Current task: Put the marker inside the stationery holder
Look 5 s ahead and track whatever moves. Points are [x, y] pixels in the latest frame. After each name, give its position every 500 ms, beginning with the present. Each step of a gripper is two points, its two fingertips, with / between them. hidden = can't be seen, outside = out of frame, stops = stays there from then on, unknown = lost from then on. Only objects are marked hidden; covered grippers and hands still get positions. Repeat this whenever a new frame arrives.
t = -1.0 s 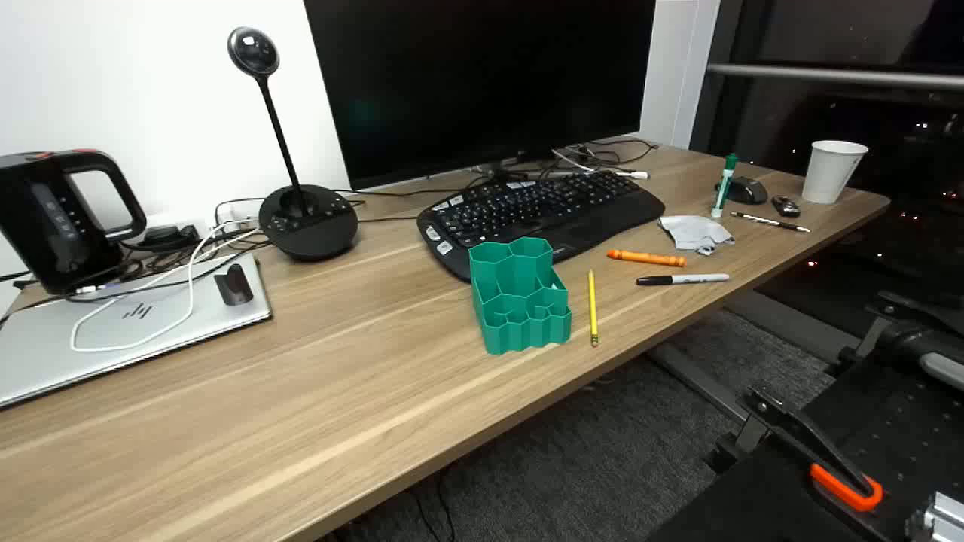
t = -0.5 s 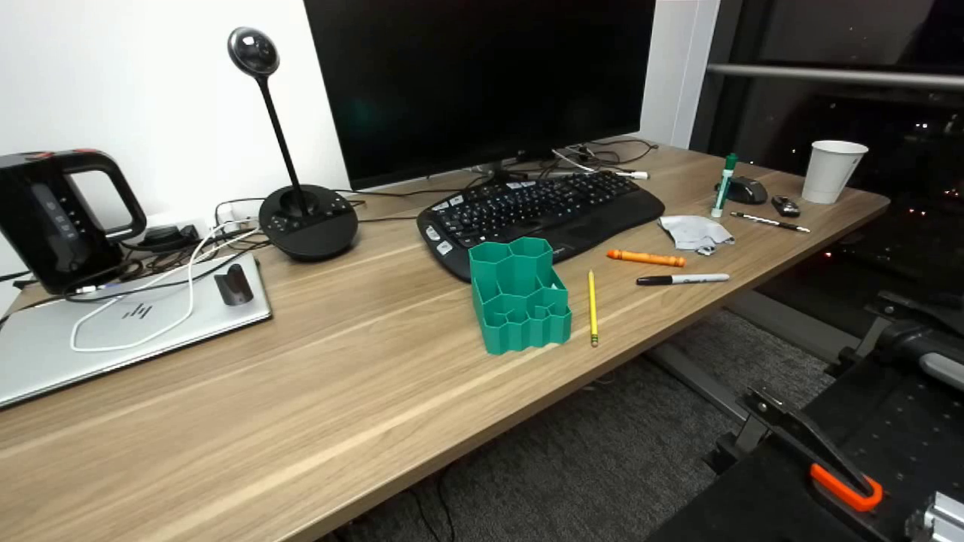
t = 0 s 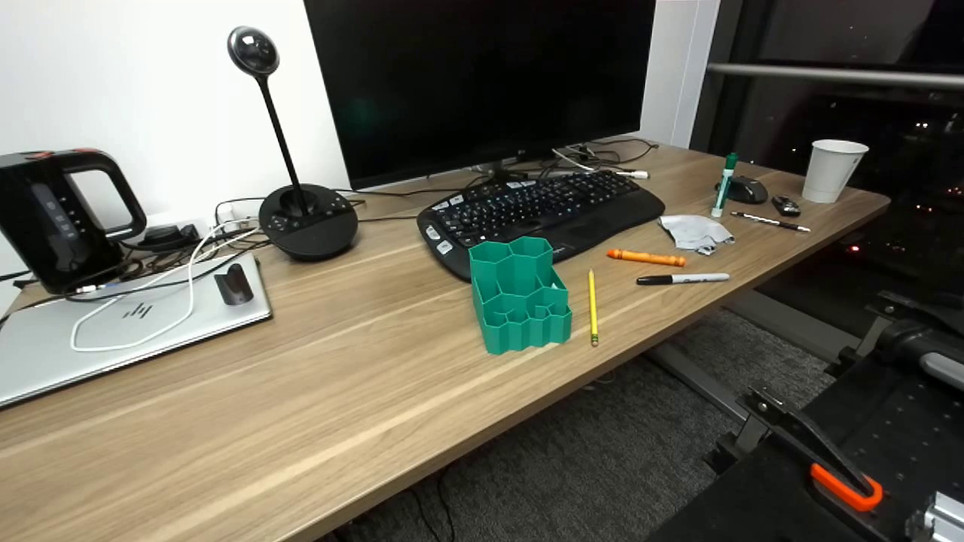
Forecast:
green-capped marker: [725, 185] [725, 185] [725, 185] [725, 185] [725, 185] [728, 183] [716, 163] [676, 146] [629, 161] [580, 184] [532, 206]
black robot gripper: outside outside [731, 140]/[783, 134] [718, 159]/[773, 145] [715, 169]/[760, 158] [725, 167]/[744, 162] [712, 151]/[726, 148] [678, 126]/[691, 123] [629, 139]/[644, 136] [578, 161]/[594, 158] [527, 184]/[544, 181]

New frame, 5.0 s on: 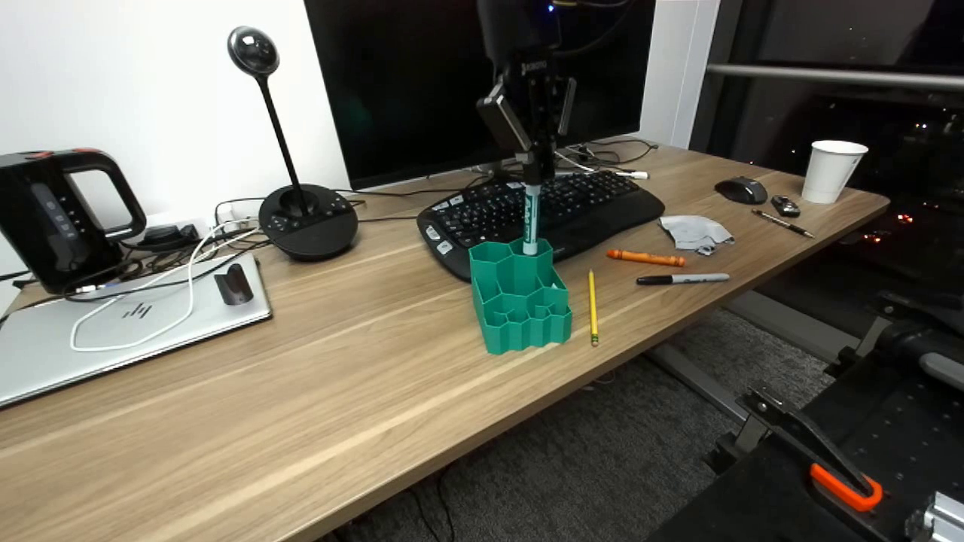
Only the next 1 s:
green-capped marker: [532, 206] [526, 262] [533, 259]
black robot gripper: [527, 184]/[544, 181] [522, 209]/[547, 202] [512, 200]/[566, 185]

